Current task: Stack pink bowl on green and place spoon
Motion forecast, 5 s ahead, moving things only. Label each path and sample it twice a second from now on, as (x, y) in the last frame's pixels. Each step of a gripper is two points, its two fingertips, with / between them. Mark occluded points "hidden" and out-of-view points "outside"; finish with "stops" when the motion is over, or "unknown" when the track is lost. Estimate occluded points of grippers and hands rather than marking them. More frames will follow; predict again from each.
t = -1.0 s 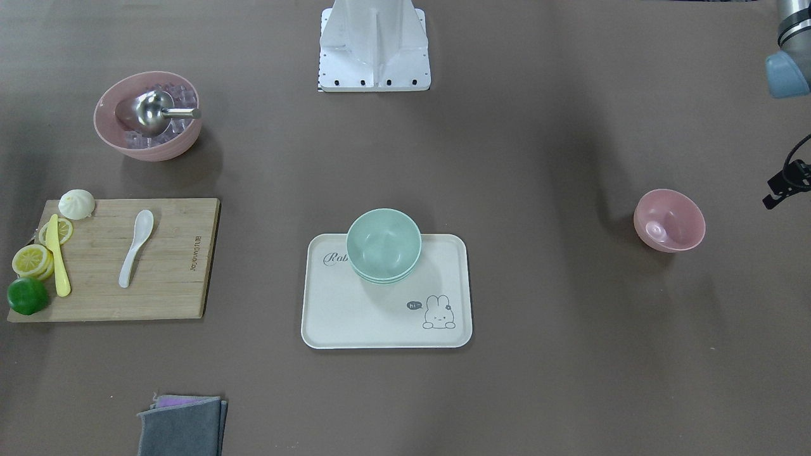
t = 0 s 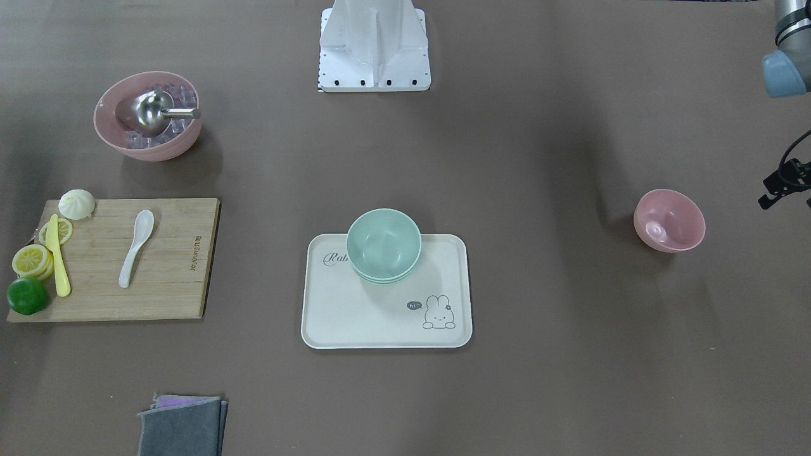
small pink bowl: (669, 220) (669, 220) (669, 220) (669, 220) (669, 220) (669, 220) (660, 219) (644, 216) (591, 229) (512, 239) (432, 236)
robot's left gripper: (808, 207)/(763, 206) (805, 207)/(761, 206) (785, 207)/(743, 203) (770, 204)/(730, 198) (739, 213)/(699, 210) (713, 218)/(673, 218) (721, 214)/(683, 214) (681, 217)/(674, 217) (623, 231)/(621, 231) (531, 240)/(529, 240) (458, 240)/(456, 240)
robot's right gripper: outside outside outside outside (20, 265)/outside (69, 266)/(19, 269) (82, 267)/(33, 270) (124, 269)/(76, 270) (155, 268)/(108, 268) (155, 262)/(113, 259) (148, 254)/(126, 252)

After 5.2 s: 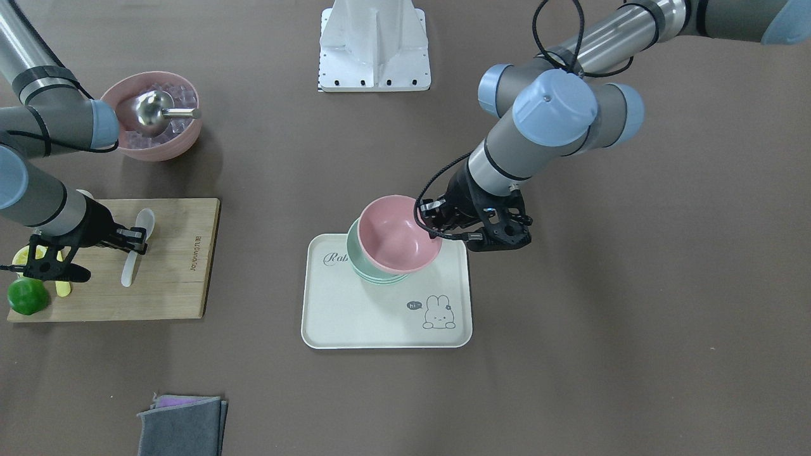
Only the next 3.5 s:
small pink bowl: (399, 234) (391, 237) (384, 239) stops
white spoon: (138, 244) (213, 251) (287, 257) (330, 259) (344, 258) (358, 256) (365, 256) (365, 256)
robot's left gripper: (437, 233)/(434, 233) (419, 227)/(399, 227) (508, 213)/(465, 209) (597, 204)/(556, 197) (643, 207)/(603, 200) (752, 201)/(709, 191) (810, 188)/(763, 177) outside/(774, 170)
robot's right gripper: (145, 252)/(135, 251) (185, 265)/(176, 264) (274, 281)/(265, 278) (367, 258)/(358, 254) (322, 259)/(294, 248) (99, 259)/(57, 251) outside outside

